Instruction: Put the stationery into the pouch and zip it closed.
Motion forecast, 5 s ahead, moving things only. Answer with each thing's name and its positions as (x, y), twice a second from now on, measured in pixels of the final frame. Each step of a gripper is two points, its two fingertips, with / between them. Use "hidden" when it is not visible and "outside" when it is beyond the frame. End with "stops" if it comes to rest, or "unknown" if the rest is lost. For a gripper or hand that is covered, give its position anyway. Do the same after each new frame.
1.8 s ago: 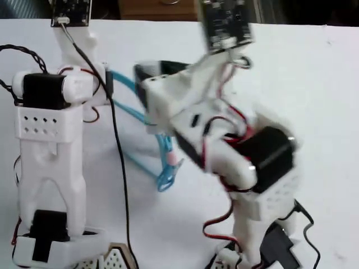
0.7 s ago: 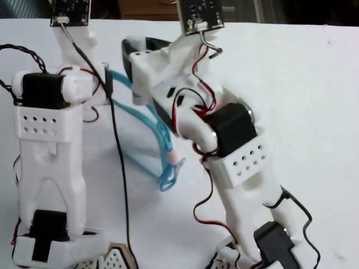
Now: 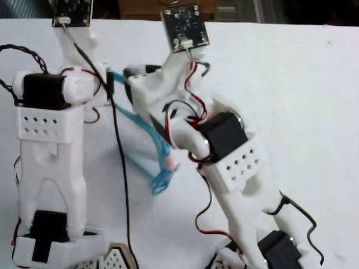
right gripper: (126, 71)/(144, 68) (138, 109)/(147, 108) (156, 150)/(167, 146) (160, 180)/(173, 167) (162, 184)/(176, 163) (164, 181)/(180, 159) (167, 176)/(177, 163) (190, 147)/(199, 143) (197, 136)/(204, 133) (203, 125)/(209, 122) (200, 142)/(219, 131)

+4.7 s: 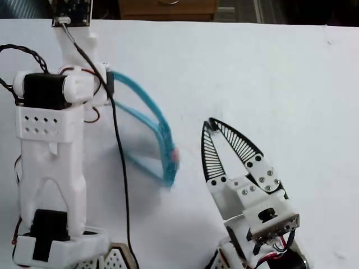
translucent zipper pouch with blue trim: (137, 127) (137, 127) (137, 127) (137, 127) (137, 127) (137, 126) (138, 126) (138, 126) (140, 124) (144, 124) (151, 127)
green and white glue stick: (141, 143) (141, 143) (141, 143) (141, 143) (141, 143) (142, 143) (142, 143) (143, 143) (144, 141) (149, 141) (154, 145)
left gripper: (105, 86)/(110, 89) (105, 85)/(110, 88) (106, 85)/(110, 87) (106, 84)/(111, 87) (106, 84)/(111, 87) (106, 84)/(110, 87) (106, 84)/(110, 87) (106, 84)/(110, 87) (106, 84)/(111, 87) (108, 83)/(112, 86) (117, 81)/(121, 84)
right gripper: (206, 121)/(211, 118) (197, 156)/(224, 139) (179, 184)/(209, 159) (166, 184)/(191, 161) (158, 178)/(185, 159) (170, 161)/(193, 146) (193, 131)/(209, 122) (217, 101)/(226, 97) (232, 86)/(239, 85) (268, 86)/(276, 85) (298, 92)/(307, 91)

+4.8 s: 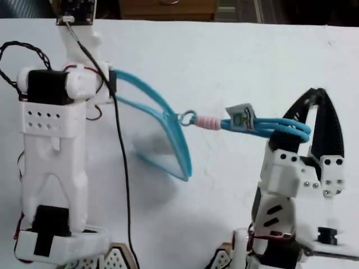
translucent zipper pouch with blue trim: (149, 126) (155, 128) (174, 128) (179, 132) (179, 133) (179, 135) (179, 137) (181, 134) (179, 131) (160, 122) (141, 119)
green and white glue stick: (153, 142) (155, 150) hidden hidden hidden hidden hidden hidden hidden hidden (143, 123)
left gripper: (109, 82)/(113, 85) (129, 78)/(134, 81) (150, 74)/(160, 77) (124, 53)/(157, 57) (87, 49)/(125, 51) (97, 102)/(139, 109) (139, 134)/(182, 147) (164, 141)/(205, 155) (175, 145)/(214, 160) (172, 131)/(179, 134) (124, 125)/(130, 128)
right gripper: (312, 89)/(321, 89) (277, 97)/(284, 95) (242, 56)/(250, 54) (228, 15)/(235, 12) (210, 12)/(217, 10) (191, 6)/(198, 3) (172, 7)/(179, 4) (160, 0)/(168, 0) (164, 0)/(171, 0) stops

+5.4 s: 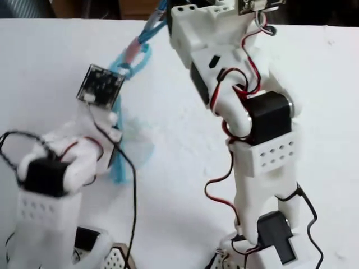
translucent zipper pouch with blue trim: (131, 117) (130, 116) (129, 116) (135, 111) (241, 92) (216, 105) (203, 114) (201, 115) (201, 115) (187, 117) (154, 113)
left gripper: (115, 128)/(121, 132) (110, 133)/(116, 135) (106, 137)/(111, 139) (98, 147)/(103, 149) (90, 146)/(95, 147) (91, 133)/(97, 134) (142, 119)/(172, 130) (173, 111)/(207, 119) (195, 105)/(226, 111) (180, 105)/(195, 109) (143, 101)/(152, 103)
right gripper: (167, 0)/(174, 0) (182, 0)/(190, 0) (198, 0)/(206, 0) (237, 0)/(245, 0) outside outside (206, 0)/(214, 0) stops

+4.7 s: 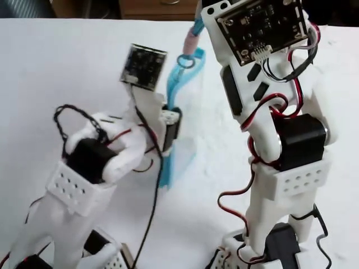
translucent zipper pouch with blue trim: (181, 118) (137, 106) (100, 119) (85, 135) (95, 132) (165, 91) (215, 71) (179, 132) (166, 148) (170, 143) (176, 146)
green and white glue stick: hidden hidden (100, 147) (103, 147) (120, 140) (179, 98) (217, 78) (169, 144) (165, 165) hidden hidden
left gripper: (170, 105)/(178, 108) (123, 98)/(132, 99) (77, 113)/(87, 114) (49, 135)/(60, 136) (30, 149)/(41, 149) (13, 160)/(21, 159) (3, 162)/(8, 162) (16, 133)/(20, 132) (21, 121)/(25, 120) (51, 112)/(71, 113) (87, 125)/(119, 136)
right gripper: (201, 0)/(209, 0) (213, 0)/(221, 0) (211, 0)/(220, 0) outside outside outside outside (157, 0)/(167, 0) (154, 0)/(163, 0) (171, 18)/(180, 15) (173, 21)/(182, 18)

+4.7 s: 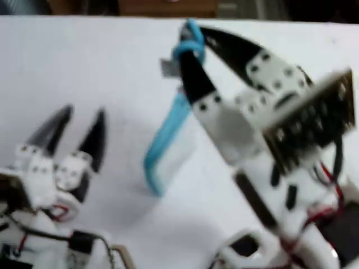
translucent zipper pouch with blue trim: (171, 143) (179, 149) (188, 154) (173, 146) (159, 138) (145, 131) (146, 131) (150, 132) (155, 132) (160, 133) (164, 133)
green and white glue stick: hidden hidden hidden hidden (172, 139) (161, 136) (161, 136) (164, 136) (167, 136) (171, 136) (173, 136)
left gripper: (71, 105)/(103, 109) (98, 137)/(130, 154) (126, 169)/(156, 199) (148, 153)/(168, 172) (152, 137)/(169, 146) (83, 120)/(122, 127) (84, 118)/(125, 125) (95, 119)/(134, 126) (108, 123)/(136, 128) (122, 127)/(137, 131) (132, 131)/(138, 133)
right gripper: (183, 30)/(193, 26) (166, 15)/(175, 13) (149, 0)/(157, 0) (146, 0)/(154, 0) (146, 0)/(154, 0) (157, 0)/(166, 0) (165, 0)/(174, 0) (172, 0)/(180, 0) (176, 0)/(184, 0) (179, 0)/(188, 0) (182, 0)/(191, 0)

